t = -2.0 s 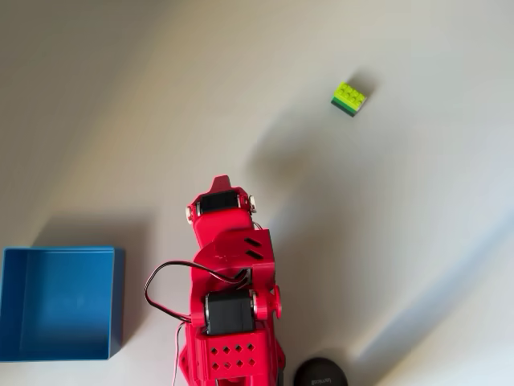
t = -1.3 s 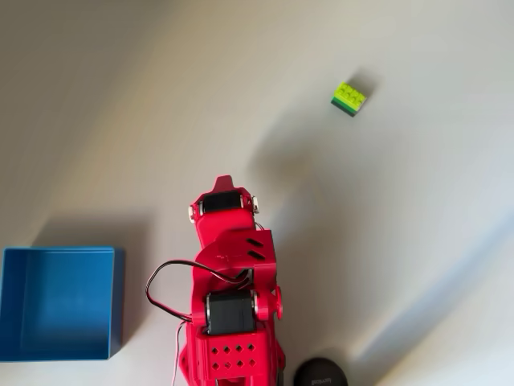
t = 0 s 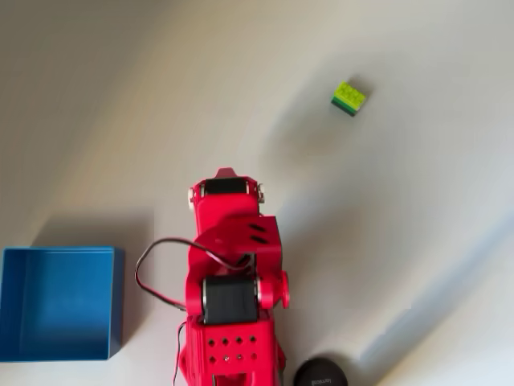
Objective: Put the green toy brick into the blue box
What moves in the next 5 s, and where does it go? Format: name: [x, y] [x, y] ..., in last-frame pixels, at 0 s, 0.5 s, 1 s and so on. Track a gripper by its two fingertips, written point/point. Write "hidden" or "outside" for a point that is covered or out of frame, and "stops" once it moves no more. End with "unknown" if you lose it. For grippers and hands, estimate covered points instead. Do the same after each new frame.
red robot gripper: [226, 169]/[226, 178] [251, 161]/[250, 171] [290, 130]/[285, 154] [339, 92]/[324, 131] [370, 66]/[348, 121] [368, 68]/[346, 117] [361, 76]/[344, 116] [357, 84]/[344, 113] [354, 90]/[344, 111] [351, 91]/[343, 109] [311, 83]/[306, 102]

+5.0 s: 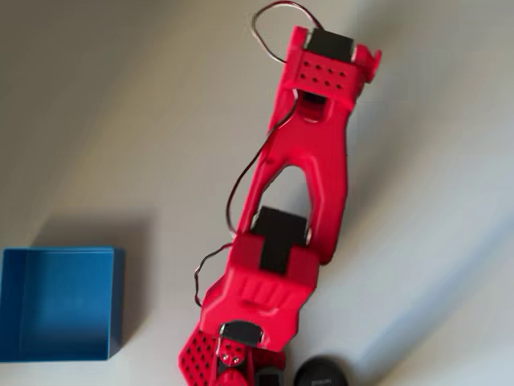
green toy brick: hidden hidden hidden [47, 191] [18, 245] [31, 274] [51, 298] [82, 298] hidden [87, 295] [84, 297]
red robot gripper: [317, 83]/[312, 102] [220, 88]/[221, 108] [111, 115]/[118, 134] [39, 181]/[56, 195] [6, 241]/[28, 251] [18, 272]/[43, 279] [28, 296]/[58, 302] [10, 291]/[56, 301] [6, 241]/[39, 256] [54, 130]/[78, 164] [163, 73]/[171, 111]

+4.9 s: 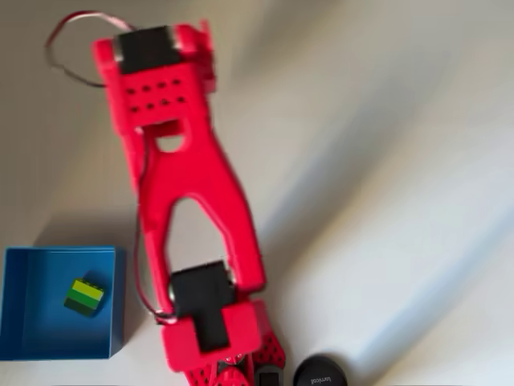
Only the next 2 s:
red robot gripper: [157, 68]/[165, 109] [202, 106]/[206, 129] [220, 154]/[222, 165] [228, 171]/[228, 179] [231, 179]/[231, 186]

